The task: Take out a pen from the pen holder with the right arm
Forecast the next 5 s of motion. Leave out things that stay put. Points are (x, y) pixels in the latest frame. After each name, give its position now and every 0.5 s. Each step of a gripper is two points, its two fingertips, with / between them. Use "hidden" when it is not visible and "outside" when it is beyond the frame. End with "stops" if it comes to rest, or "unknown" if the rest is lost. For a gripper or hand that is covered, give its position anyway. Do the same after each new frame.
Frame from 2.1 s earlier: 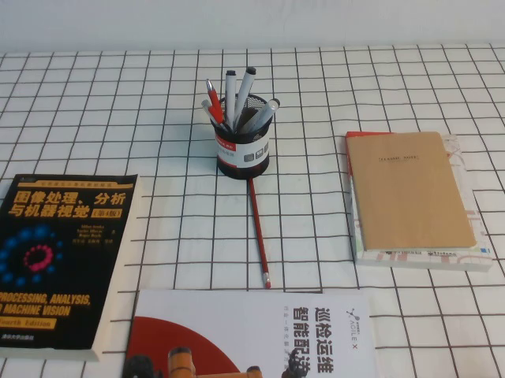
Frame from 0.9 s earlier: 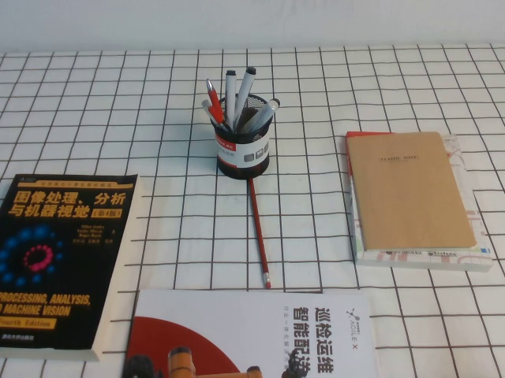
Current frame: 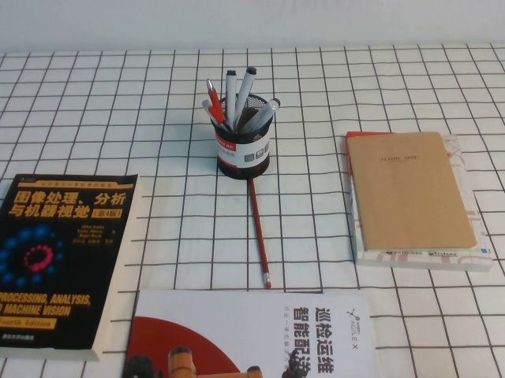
black robot gripper: outside outside outside (297, 125)/(321, 118) (268, 123)/(297, 115) (257, 123)/(285, 118) (256, 121)/(283, 115) (252, 116)/(280, 109) (248, 112)/(276, 102) (248, 110)/(276, 98) (249, 108)/(277, 94)

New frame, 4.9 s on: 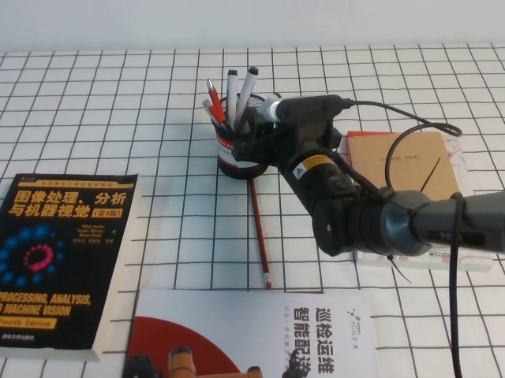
white marker pen: (253, 126) (252, 125) (251, 124) (249, 117) (247, 99) (252, 69) (287, 174) (291, 230) (277, 236) stops
black robot gripper: (249, 109)/(277, 94) (248, 106)/(276, 92) (250, 103)/(272, 92) (252, 94)/(267, 87) (252, 71)/(266, 66) (253, 25)/(269, 19) (283, 127)/(300, 125) (282, 186)/(298, 182) (267, 197)/(282, 195) (264, 203)/(279, 202) (262, 206)/(279, 204)

